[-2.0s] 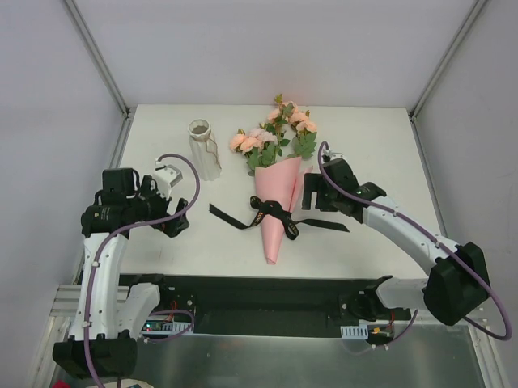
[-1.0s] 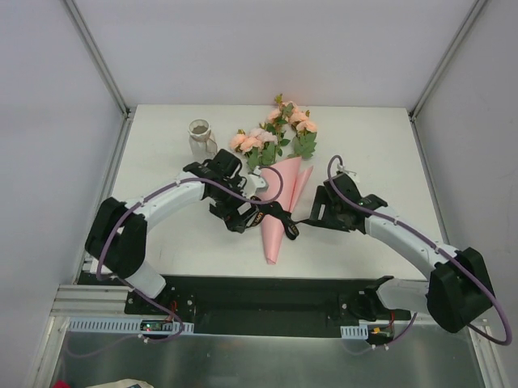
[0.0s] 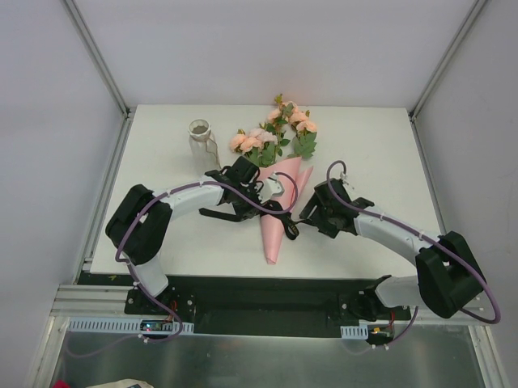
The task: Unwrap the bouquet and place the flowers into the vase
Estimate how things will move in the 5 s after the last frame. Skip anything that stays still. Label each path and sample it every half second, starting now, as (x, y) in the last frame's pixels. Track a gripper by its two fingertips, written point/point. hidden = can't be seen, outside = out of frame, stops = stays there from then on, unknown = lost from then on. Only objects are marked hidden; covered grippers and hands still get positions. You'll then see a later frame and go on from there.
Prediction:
black ribbon: (273, 217) (273, 217) (272, 215) (272, 212) (279, 214) (288, 217) stops
robot's left gripper: (252, 215)/(252, 216) (251, 216)/(251, 217) (250, 213)/(251, 214) (209, 188)/(210, 189) (145, 189)/(173, 202) (149, 202)/(175, 214) (149, 210)/(175, 220) (150, 202)/(176, 212) (152, 206)/(178, 215) stops
robot's right gripper: (302, 217)/(319, 229) (301, 213)/(314, 225) (301, 217)/(303, 218) (347, 193)/(347, 193) (389, 185)/(404, 201) (298, 208)/(327, 198) (265, 255)/(280, 229) (267, 266)/(278, 240) (267, 260)/(279, 235) (267, 253)/(279, 231) (269, 233)/(285, 217)

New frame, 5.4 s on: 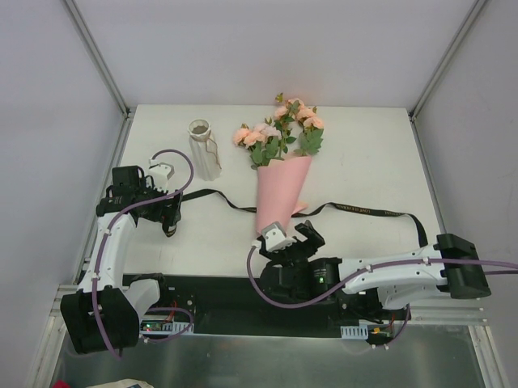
black ribbon: (290, 213) (290, 213) (290, 213) (290, 213) (290, 212) (290, 212) (290, 218) (291, 226) stops
pink wrapping paper: (281, 198) (281, 198) (282, 199) (271, 190) (273, 187) (268, 194) (274, 215) (293, 238) (312, 247) (312, 253) (312, 253)
peach rose stem: (302, 159) (302, 159) (302, 159) (300, 161) (305, 160) (308, 160) (310, 160) (315, 160) stops
robot's left gripper: (153, 207)/(179, 217) (153, 207)/(179, 217) (153, 207)/(179, 217) (152, 206)/(179, 216) (150, 201)/(177, 211) (148, 197)/(175, 208) (153, 191)/(179, 203) (224, 197)/(237, 221) (245, 191)/(255, 216) (234, 213)/(246, 236) (199, 196)/(217, 215)
robot's right gripper: (284, 234)/(307, 220) (263, 246)/(281, 224) (264, 226)/(279, 207) (265, 206)/(291, 193) (296, 212)/(330, 211) (286, 195)/(321, 198) (321, 190)/(354, 200) (325, 223)/(354, 236) (336, 212)/(365, 225) (299, 212)/(328, 206) (285, 203)/(304, 196)

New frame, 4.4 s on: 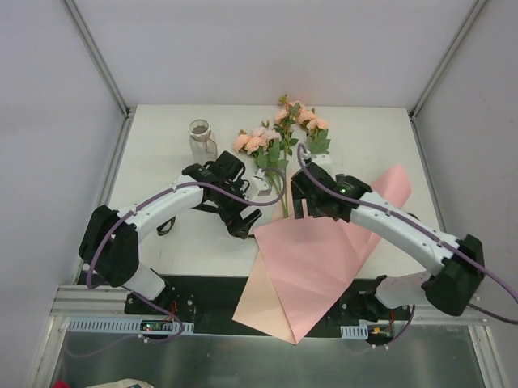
robot's left gripper: (235, 214)/(246, 236) (201, 193)/(219, 211) (240, 235)/(241, 263) (265, 248)/(259, 275) (242, 214)/(248, 239) (257, 217)/(265, 236) (260, 219)/(268, 236) (264, 226)/(267, 232) (267, 227)/(267, 228) (282, 225)/(282, 225) (322, 249)/(322, 250)
robot's right gripper: (304, 210)/(334, 205) (287, 201)/(306, 195) (283, 206)/(303, 199) (303, 203)/(325, 199) (283, 216)/(297, 208) (296, 202)/(311, 194) (310, 180)/(326, 174) (311, 179)/(326, 174) (312, 173)/(328, 168) (329, 162)/(345, 159) (333, 153)/(352, 152)

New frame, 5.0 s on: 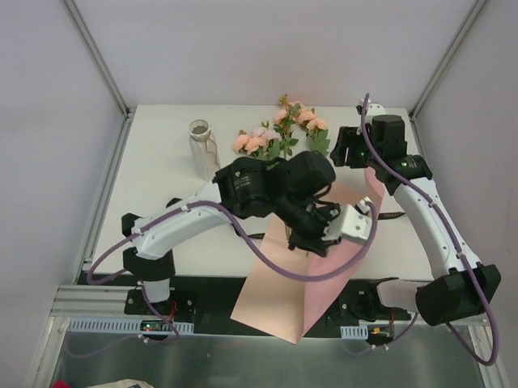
pink wrapping paper: (307, 254) (315, 251) (321, 247) (319, 247) (318, 247) (316, 243) (319, 245) stops
peach rose stem: (315, 160) (315, 160) (315, 160) (314, 160) (311, 151) (293, 98) (234, 37) (199, 20) (192, 45) (185, 77) (205, 88)
robot's left gripper: (327, 254)/(327, 256) (345, 275)/(327, 306) (303, 217)/(299, 251) (248, 227)/(249, 258) (247, 225)/(251, 254) (182, 150)/(205, 170) (130, 155)/(159, 162) (133, 173)/(159, 177) (137, 176)/(162, 180) (138, 178)/(163, 183) (138, 180)/(163, 185)
robot's right gripper: (332, 154)/(351, 154) (325, 162)/(345, 161) (302, 185)/(319, 184) (308, 187)/(319, 186) (314, 186)/(315, 186) (302, 133)/(303, 133) (228, 64)/(229, 64) (198, 55)/(198, 54) (195, 86)/(195, 86) (192, 128)/(207, 115) (260, 127)/(276, 120)

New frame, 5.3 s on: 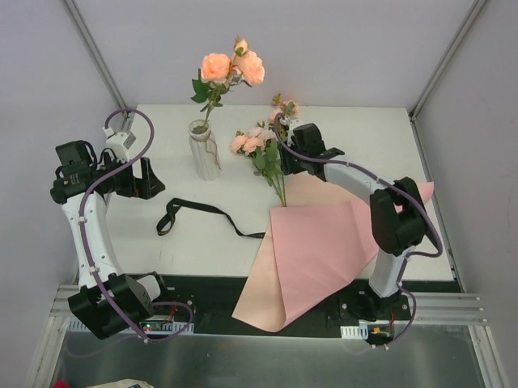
peach rose stem: (221, 94) (225, 88) stops
peach rose stem: (283, 157) (283, 157) (283, 157) (283, 157) (286, 156) (293, 150) (303, 113) (274, 146) (247, 187) stops
robot's left gripper: (138, 180)/(163, 185) (138, 181)/(163, 186) (138, 184)/(163, 187) (137, 184)/(163, 188) (135, 183)/(161, 188) (134, 183)/(161, 188) (132, 180)/(159, 185) (127, 174)/(155, 176) (126, 176)/(154, 177) (128, 179)/(155, 181) (128, 180)/(156, 182)
robot's right gripper: (282, 167)/(292, 164) (288, 180)/(297, 177) (280, 174)/(291, 172) (281, 171)/(287, 169) (285, 174)/(286, 174) (297, 156)/(297, 156) (315, 136)/(315, 136) (309, 82)/(309, 82) (276, 116)/(290, 110) (250, 191)/(263, 184) (240, 197)/(252, 189)

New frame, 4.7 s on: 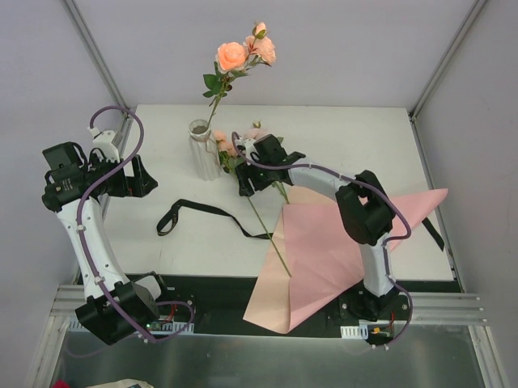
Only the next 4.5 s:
peach rose stem: (246, 188) (247, 187) (254, 179) (279, 151) (303, 104) (282, 65) (208, 56) (180, 48) (180, 52) (167, 73)
robot's right gripper: (241, 194)/(253, 185) (241, 192)/(250, 185) (247, 188)/(247, 188) (280, 150)/(280, 150) (308, 116)/(309, 116) (241, 76)/(241, 75) (172, 67)/(173, 66) (173, 46)/(174, 45) (176, 58)/(176, 58) (176, 88)/(179, 86)

